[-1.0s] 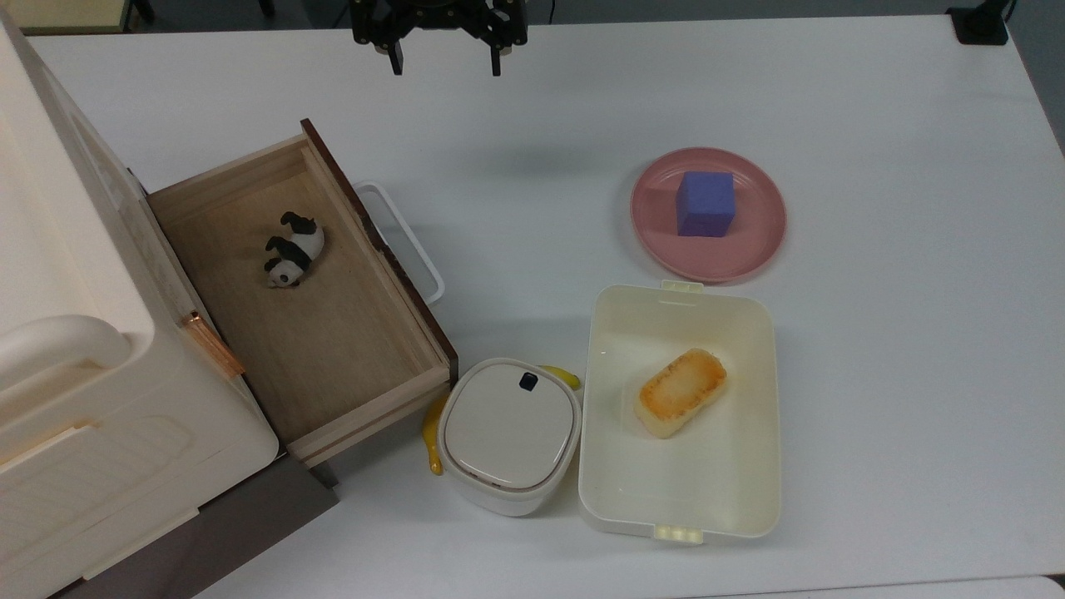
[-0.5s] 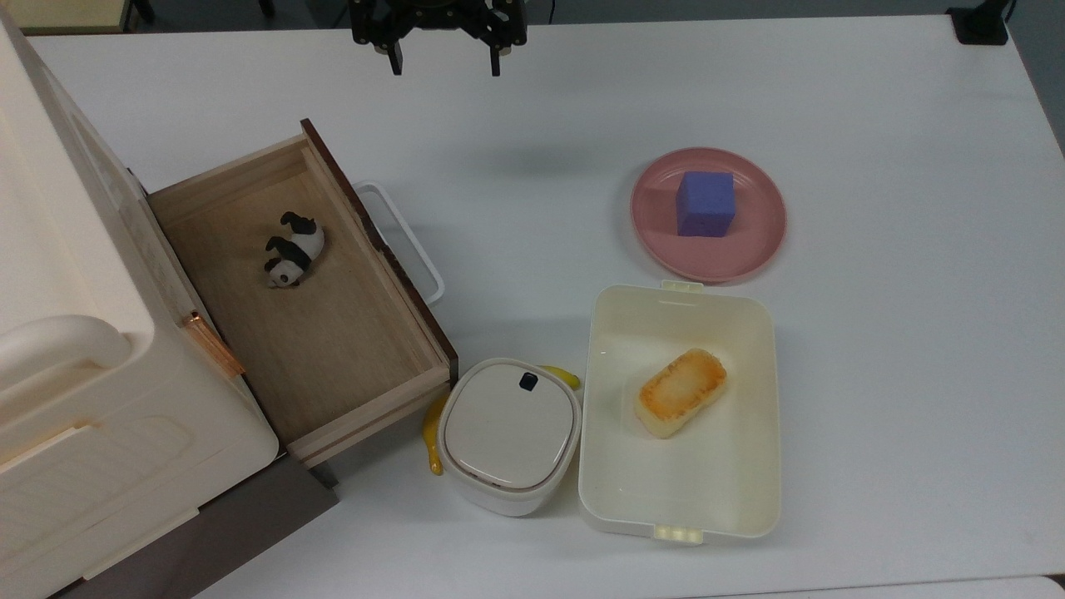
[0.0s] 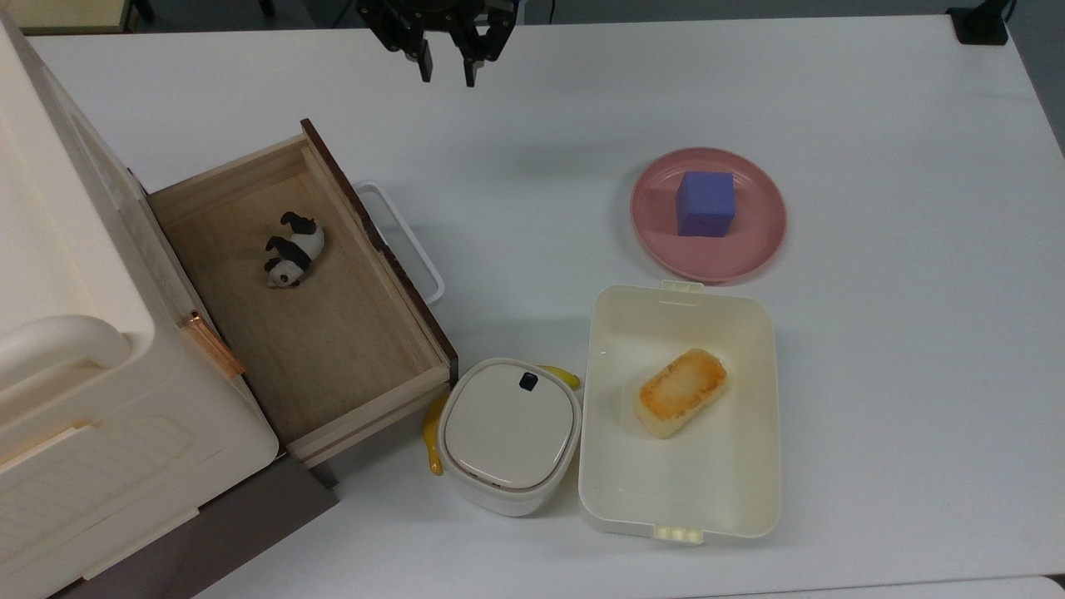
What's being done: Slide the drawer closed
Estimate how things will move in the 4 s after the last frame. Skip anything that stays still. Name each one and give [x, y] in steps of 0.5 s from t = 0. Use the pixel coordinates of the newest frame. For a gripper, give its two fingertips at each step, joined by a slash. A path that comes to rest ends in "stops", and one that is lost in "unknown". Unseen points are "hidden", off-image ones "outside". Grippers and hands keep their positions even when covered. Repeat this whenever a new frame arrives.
wooden drawer with white handle: [299, 293] [299, 293] [294, 294] [235, 319] [160, 356] [140, 368] stops
gripper: [429, 74]/[473, 78] [446, 171]/[446, 171] [417, 222]/[418, 222] [358, 250]/[358, 251] [261, 285]/[261, 285] [257, 300]/[258, 300] [311, 209]/[313, 210] [348, 106]/[407, 115] unknown

